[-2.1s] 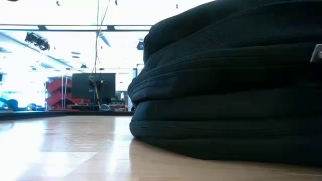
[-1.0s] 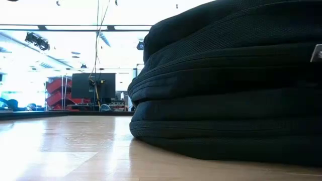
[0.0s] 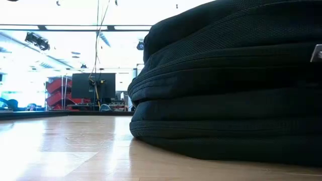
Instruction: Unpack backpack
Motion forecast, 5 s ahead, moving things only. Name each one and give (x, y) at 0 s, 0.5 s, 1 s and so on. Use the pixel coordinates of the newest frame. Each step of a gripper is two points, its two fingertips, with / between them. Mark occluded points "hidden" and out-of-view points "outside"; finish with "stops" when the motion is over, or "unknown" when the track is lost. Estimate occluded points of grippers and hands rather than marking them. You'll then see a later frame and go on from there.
robot's left gripper: outside outside outside outside outside outside outside outside outside outside (126, 9)/(126, 9)

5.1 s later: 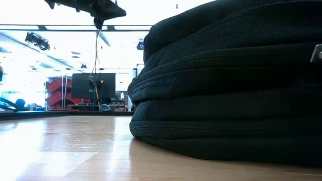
black backpack: (238, 87) (238, 87) (238, 87) (238, 87) (238, 87) (238, 87) (240, 89) (242, 91) (238, 93) (213, 97) (201, 99)
robot's left gripper: (127, 14)/(127, 14) (138, 4)/(138, 4) (149, 12)/(149, 12) (166, 25)/(166, 25) (161, 27)/(158, 27) (171, 7)/(155, 3) (189, 32)/(177, 38) (185, 56)/(176, 64) (166, 78)/(165, 80) (114, 85)/(114, 85) (120, 84)/(119, 84)

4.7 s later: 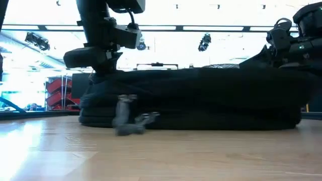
black backpack: (198, 99) (203, 99) (209, 97) (215, 96) (221, 94) (220, 94) (218, 91) (212, 89) (204, 87) (190, 84) (186, 84)
robot's left gripper: (113, 85)/(113, 85) (123, 84)/(123, 84) (132, 82)/(132, 82) (149, 76)/(149, 76) (154, 73)/(154, 73) (150, 74)/(150, 74) (150, 66)/(150, 66) (153, 45)/(153, 45) (150, 45)/(150, 45) (149, 42)/(149, 43) (142, 42)/(142, 44)
robot's right gripper: (239, 66)/(239, 66) (238, 63)/(238, 63) (237, 47)/(237, 47) (249, 1)/(249, 1) outside (202, 22)/(201, 22) (188, 17)/(188, 17) (178, 64)/(179, 59) (183, 66)/(186, 58) (191, 78)/(192, 74) (191, 74)/(191, 74)

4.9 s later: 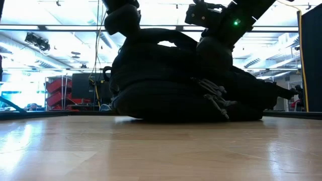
black backpack: (186, 83) (187, 85) (188, 87) (188, 87) (191, 89) (191, 89) (189, 81) (203, 56) (199, 50) (191, 52) (189, 53)
robot's left gripper: (143, 44)/(143, 45) (150, 14)/(150, 17) (159, 34)/(159, 44) (162, 54)/(162, 65) (156, 70)/(157, 76) (155, 76)/(155, 76) (158, 58)/(158, 58) (166, 0)/(166, 0) outside outside outside
robot's right gripper: (191, 74)/(191, 74) (192, 75)/(192, 75) (191, 71)/(191, 71) (189, 67)/(189, 67) (189, 65)/(189, 65) (190, 53)/(191, 50) (205, 7)/outside (211, 5)/outside outside (203, 23)/(207, 14) (202, 26)/(202, 25)

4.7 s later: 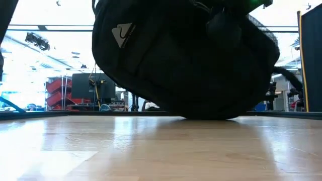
black backpack: (187, 52) (190, 53) (193, 54) (199, 64) (206, 69) (180, 63) (170, 64) (160, 65) (165, 60) (165, 64) (165, 73)
robot's left gripper: outside (149, 1)/(149, 1) (149, 13)/(149, 13) (152, 38)/(152, 38) (159, 40)/(159, 40) (141, 30)/(141, 30) (128, 32)/(128, 32) (129, 31)/(129, 31) (125, 32)/(125, 32) (119, 43)/(119, 43) (110, 81)/(110, 81)
robot's right gripper: (198, 34)/(200, 28) (205, 9)/(205, 9) outside outside outside outside (211, 50)/(216, 44) (202, 57)/(205, 56) (200, 15)/(200, 15) outside (195, 51)/(196, 51)

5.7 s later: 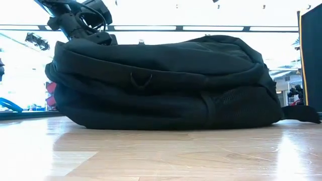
black backpack: (165, 86) (157, 80) (149, 73) (154, 70) (163, 69) (176, 66) (175, 71) (177, 74) (187, 77) (197, 80) (207, 78)
robot's left gripper: (112, 83)/(112, 83) (112, 83)/(112, 83) (111, 86)/(111, 85) (120, 83)/(115, 73) (111, 84)/(102, 73) (130, 67)/(124, 56) (129, 77)/(120, 65) (126, 63)/(118, 55) (131, 51)/(130, 50) (141, 78)/(138, 73) (155, 59)/(151, 54)
robot's right gripper: outside (221, 87)/(216, 84) (217, 71)/(217, 71) (215, 74)/(215, 73) (230, 74)/(229, 74) (217, 54)/(217, 54) (218, 60)/(218, 60) (227, 60)/(227, 60) (257, 52)/(257, 52) (258, 84)/(258, 84) (200, 75)/(200, 75)

